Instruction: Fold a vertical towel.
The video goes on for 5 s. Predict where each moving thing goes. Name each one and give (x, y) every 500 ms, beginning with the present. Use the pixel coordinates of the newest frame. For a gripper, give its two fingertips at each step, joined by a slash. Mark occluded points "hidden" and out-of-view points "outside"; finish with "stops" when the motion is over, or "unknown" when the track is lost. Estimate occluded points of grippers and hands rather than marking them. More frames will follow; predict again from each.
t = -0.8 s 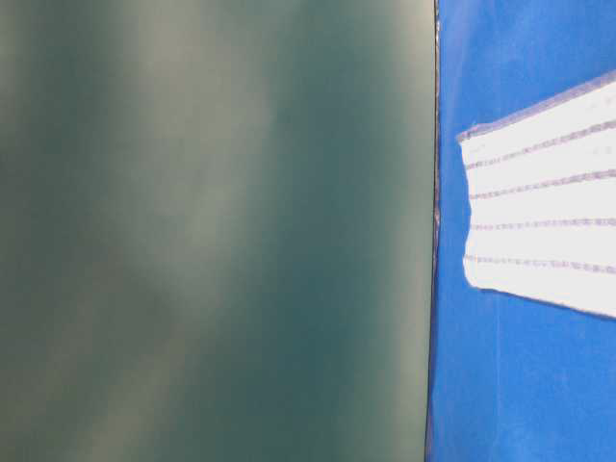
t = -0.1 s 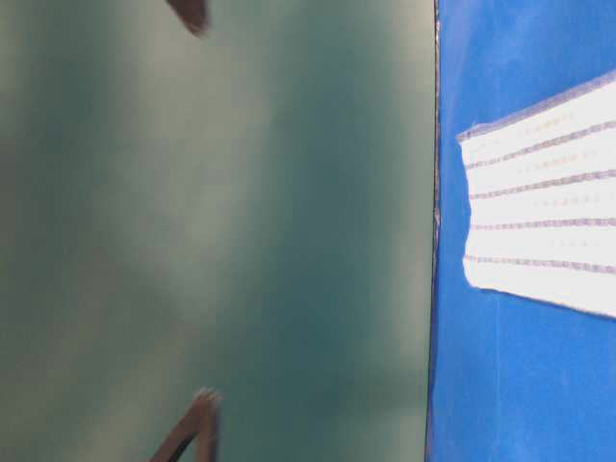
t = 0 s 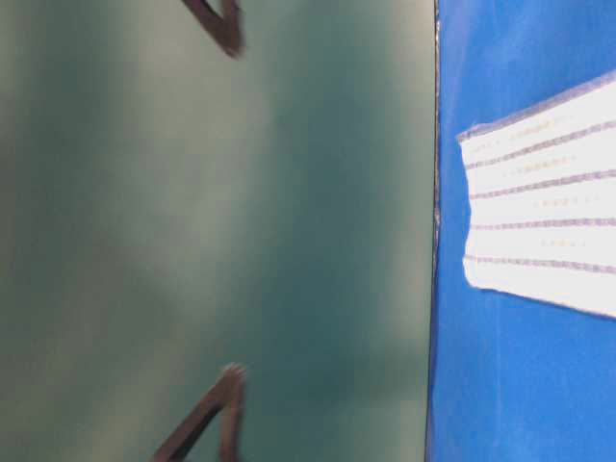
white towel with blue stripes: (547, 204) (547, 204) (547, 204) (546, 204) (539, 204) (522, 205) (500, 205) (502, 201) (539, 193) (559, 192) (562, 195)
left gripper: (232, 366)/(241, 371) (356, 297)/(364, 302) (436, 264)/(443, 270) (475, 257)/(483, 263) (456, 259)/(464, 264) (417, 259)/(426, 263) (382, 263)/(390, 268) (403, 272)/(412, 277) (506, 285)/(518, 292) (576, 295)/(589, 300) (600, 300)/(614, 300)
right gripper: (233, 57)/(241, 51) (371, 113)/(378, 107) (447, 141)/(454, 134) (476, 149)/(482, 142) (460, 150)/(466, 143) (420, 154)/(427, 147) (369, 156)/(376, 148) (376, 134)/(384, 126) (462, 104)/(471, 95) (535, 100)/(545, 90) (582, 106)/(593, 96)

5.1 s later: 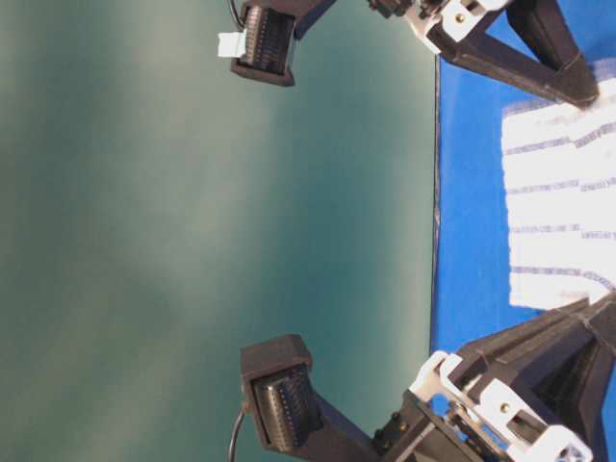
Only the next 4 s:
left gripper: (599, 299)/(614, 299) (545, 305)/(600, 327) (309, 345)/(336, 376) (153, 449)/(167, 457) outside outside outside outside outside
right gripper: (585, 106)/(597, 95) (533, 92)/(570, 73) (311, 71)/(325, 59) outside outside outside outside outside outside

